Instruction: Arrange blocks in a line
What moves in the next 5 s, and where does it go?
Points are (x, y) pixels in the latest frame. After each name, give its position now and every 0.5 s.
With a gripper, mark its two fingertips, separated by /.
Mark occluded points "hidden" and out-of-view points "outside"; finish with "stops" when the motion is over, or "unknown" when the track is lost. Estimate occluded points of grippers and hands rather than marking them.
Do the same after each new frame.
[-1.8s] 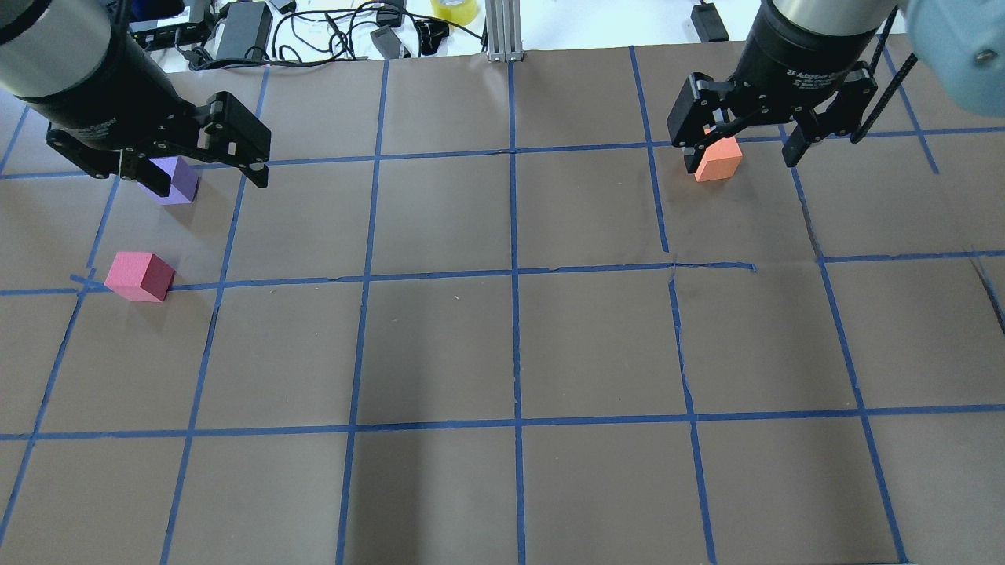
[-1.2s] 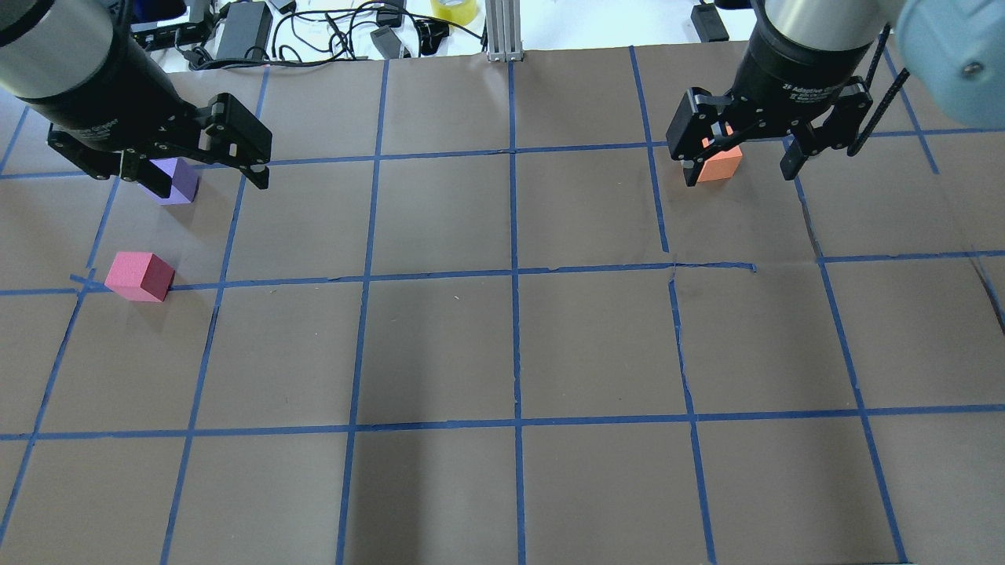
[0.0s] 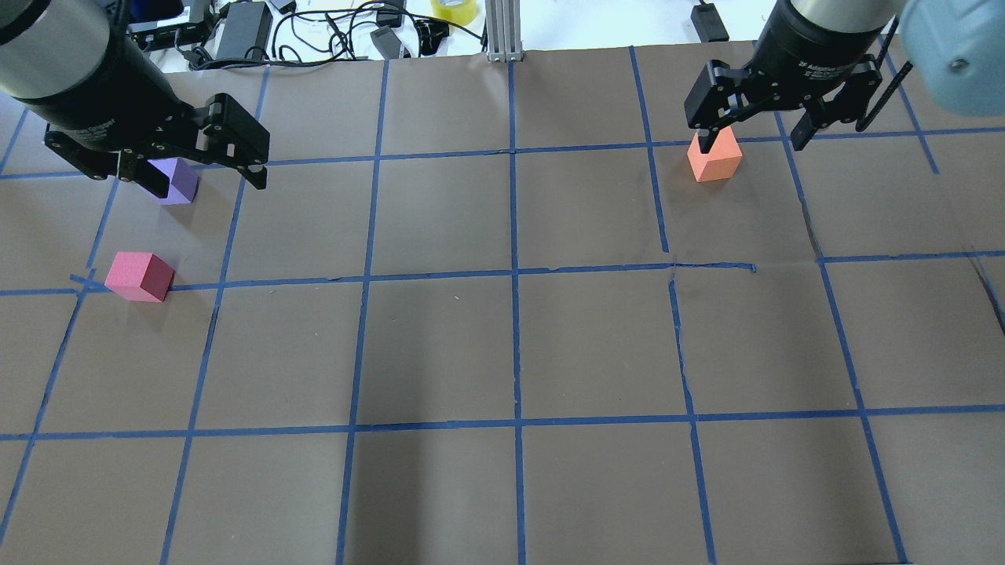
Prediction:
orange block: (714, 155) (714, 155) (714, 155) (714, 155) (714, 155) (714, 155) (714, 155) (710, 141) (705, 127) (643, 134) (565, 147)
robot's right gripper: (703, 148)/(788, 145) (731, 144)/(810, 139) (707, 135)/(775, 132) (699, 139)/(758, 134) (706, 147)/(760, 140) (701, 148)/(752, 140) (692, 154)/(741, 146) (693, 159)/(732, 152) (695, 133)/(725, 127) (617, 125)/(648, 122) (547, 143)/(579, 144)

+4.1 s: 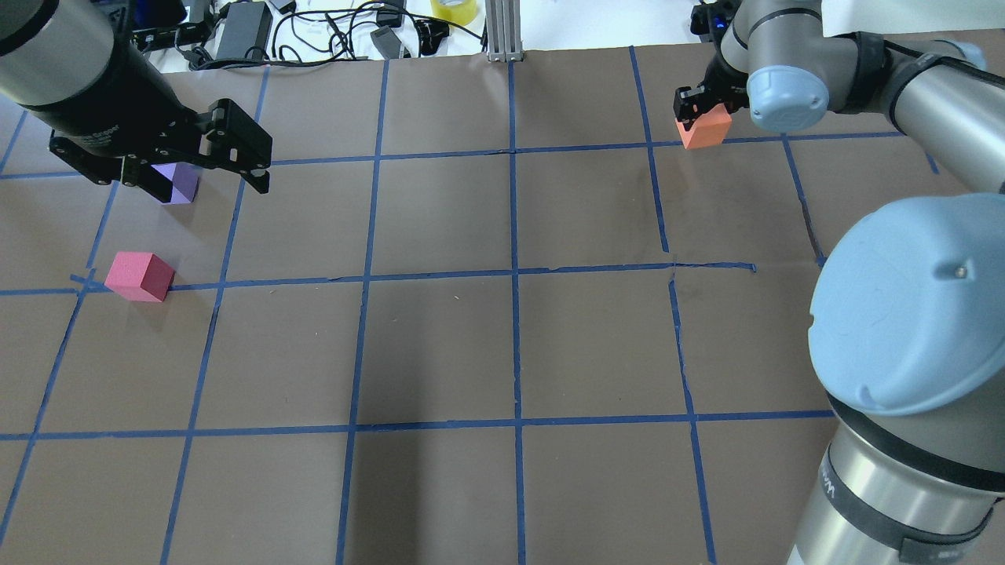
orange block: (703, 124) (626, 137) (553, 150) (530, 167) (508, 184) (495, 198) stops
robot's left gripper: (173, 193)/(262, 184) (175, 194)/(263, 184) (174, 194)/(263, 184) (174, 194)/(262, 184) (174, 194)/(263, 185) (185, 202)/(271, 193) (190, 202)/(275, 193) (214, 193)/(297, 187) (318, 169)/(388, 165) (418, 172)/(477, 170) (459, 179)/(514, 177)
robot's right gripper: (687, 126)/(717, 120) (594, 127)/(626, 126) (536, 150)/(568, 151) (496, 181)/(526, 185) (481, 190)/(512, 194) (472, 190)/(519, 198) (469, 162)/(525, 171) (541, 136)/(605, 133) (638, 133)/(703, 117) (689, 127)/(749, 105) (700, 127)/(760, 105)

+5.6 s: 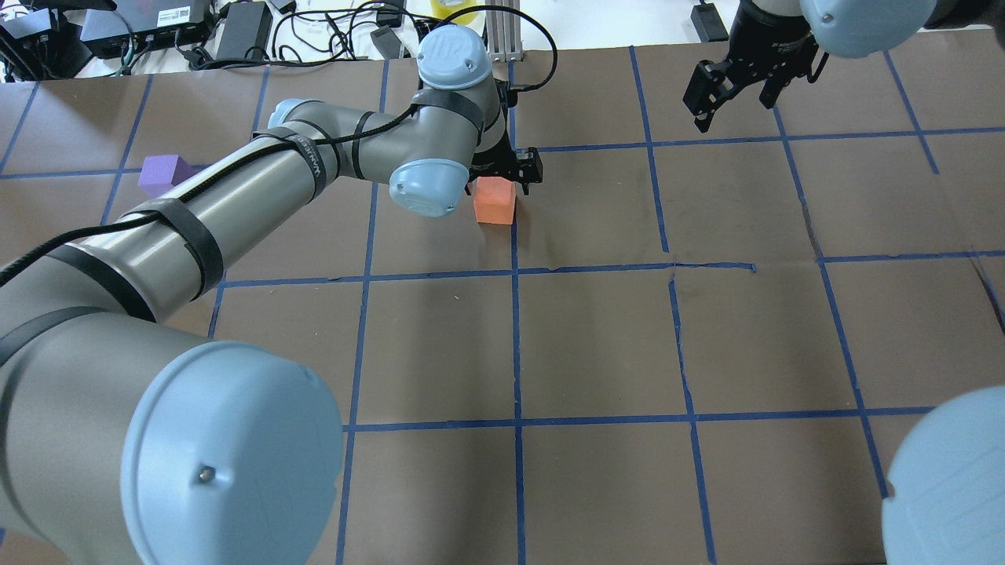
orange block: (495, 198) (488, 194) (410, 164) (298, 142) (214, 152) (144, 181) (133, 198) (141, 210) (153, 222) (156, 228) (157, 229)
robot's left gripper: (473, 194)/(524, 193) (478, 203)/(515, 204) (401, 165)/(431, 168) (272, 147)/(304, 145) (187, 162)/(219, 161) (130, 186)/(162, 185) (121, 210)/(152, 209) (134, 218)/(163, 217) (143, 229)/(171, 227) (146, 236)/(174, 234) (132, 234)/(177, 232)

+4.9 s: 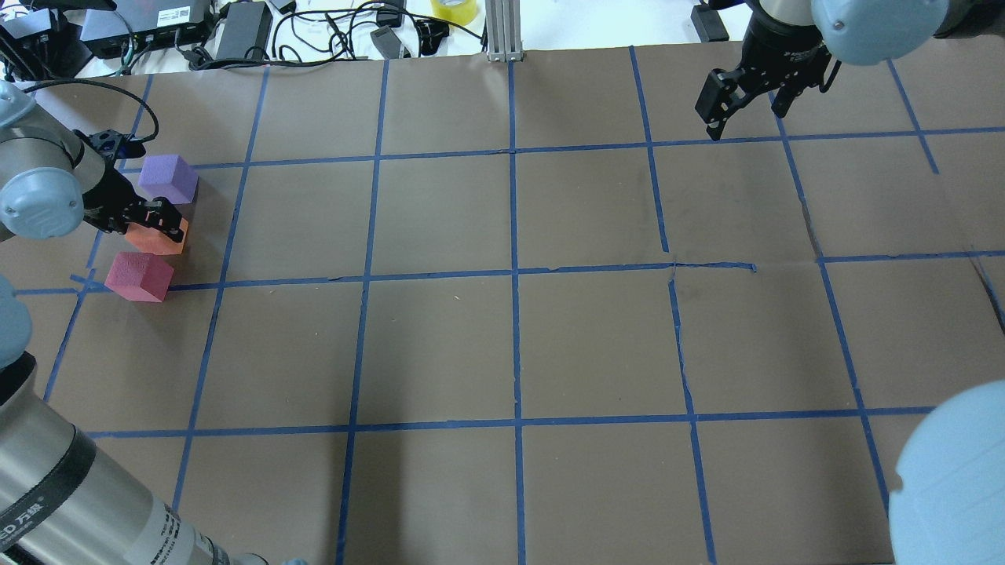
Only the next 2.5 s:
robot's left gripper: (137, 236)/(179, 234) (97, 220)/(151, 221) (145, 169)/(206, 181) (228, 160)/(297, 176) (212, 156)/(292, 167) (189, 155)/(271, 163)
robot's right gripper: (715, 135)/(775, 115) (714, 135)/(775, 115) (717, 129)/(781, 111) (700, 120)/(781, 111) (684, 124)/(771, 114) (688, 132)/(774, 120)

